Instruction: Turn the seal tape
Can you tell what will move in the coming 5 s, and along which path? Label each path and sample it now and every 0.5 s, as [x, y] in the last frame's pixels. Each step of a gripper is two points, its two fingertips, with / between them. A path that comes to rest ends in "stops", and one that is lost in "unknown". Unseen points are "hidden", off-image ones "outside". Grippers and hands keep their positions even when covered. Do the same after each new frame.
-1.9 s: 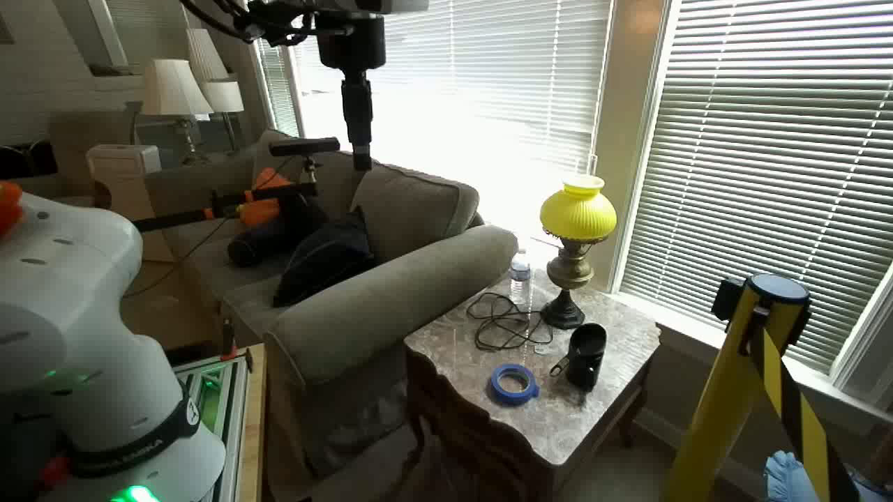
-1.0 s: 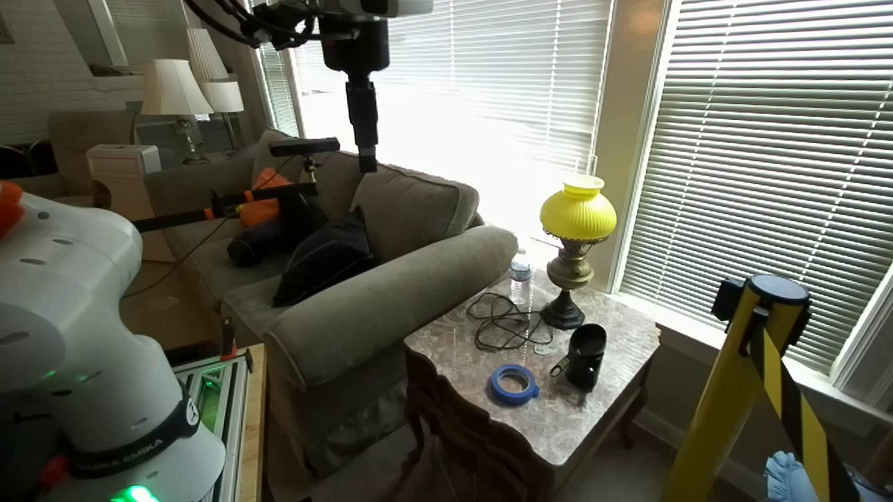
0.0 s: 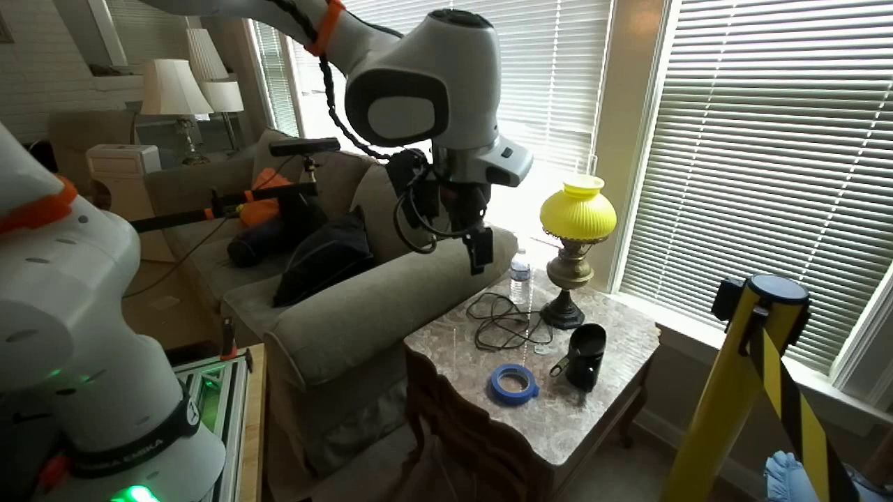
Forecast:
gripper: [477, 273]/[458, 240] [482, 310]/[470, 278] [492, 331]/[480, 302] [498, 334]/[485, 306] [509, 344]/[496, 316] [519, 365]/[501, 337] [522, 383]/[502, 356] [529, 395]/[509, 369] [532, 399]/[512, 373] [532, 399]/[511, 374] [528, 402]/[516, 389]

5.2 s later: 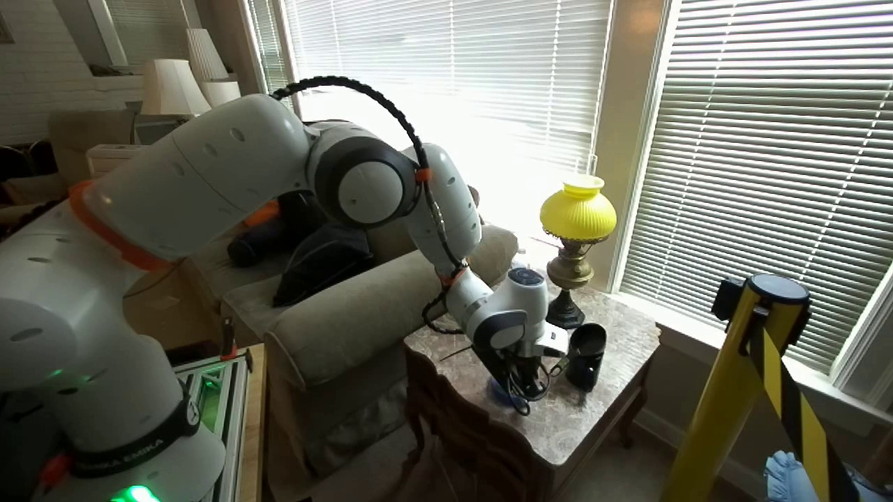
blue tape roll: [511, 385] [516, 386] [520, 378] [523, 368] [526, 364] [519, 362] [514, 359] [519, 357] [513, 349] [503, 337] [503, 339]
gripper: [526, 401]/[519, 393] [531, 396]/[526, 391] [557, 372]/[552, 369] [546, 364]/[541, 363] [537, 368]/[532, 367] [537, 362]/[532, 361] [512, 358]/[507, 357] [529, 363]/[524, 361] [532, 363]/[527, 361] [525, 343]/[520, 342] [506, 336]/[502, 338]

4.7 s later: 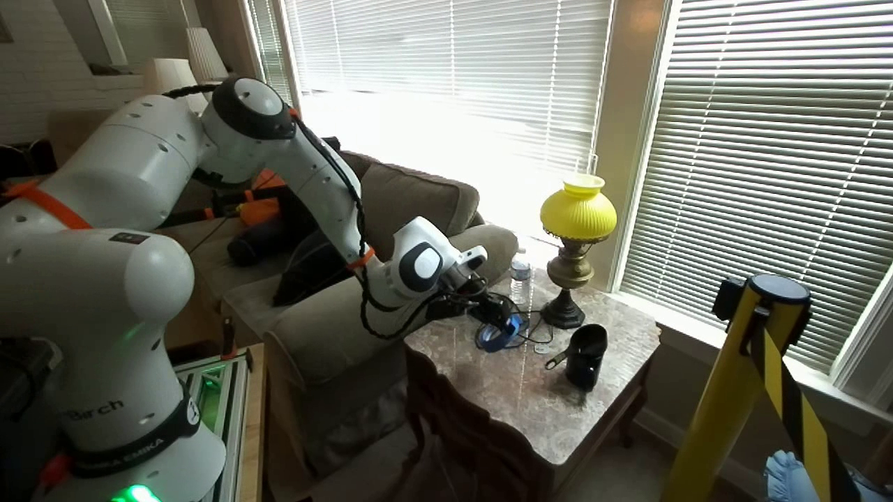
blue tape roll: [498, 332] [507, 346] [515, 358] [514, 357] [513, 355] [512, 351] [513, 349] [516, 349] [513, 354] [510, 361] [508, 366]
gripper: [510, 331]/[505, 332] [510, 351]/[506, 353] [521, 349]/[518, 352] [519, 340]/[517, 344] [518, 345]/[516, 349] [518, 338]/[517, 343] [509, 335]/[509, 339] [513, 339]/[513, 342] [506, 343]/[507, 346] [499, 351]/[501, 352] [501, 358]/[503, 360]

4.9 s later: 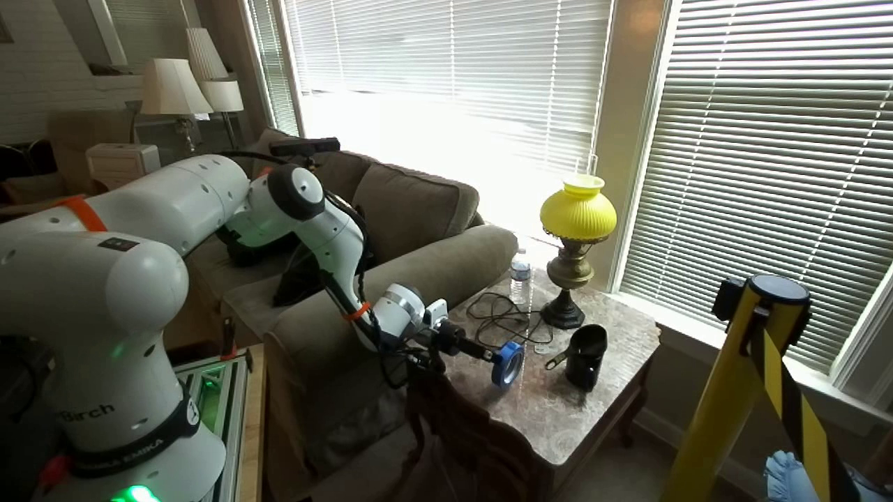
gripper: [500, 358]/[503, 359] [502, 359]/[504, 361] [503, 361]/[505, 363] [505, 363]/[506, 364] [504, 364]/[507, 367] [497, 351]/[506, 357] [496, 324]/[505, 327] [492, 303]/[500, 307] [501, 288]/[505, 287] [507, 295]/[508, 284] [502, 297]/[495, 277]

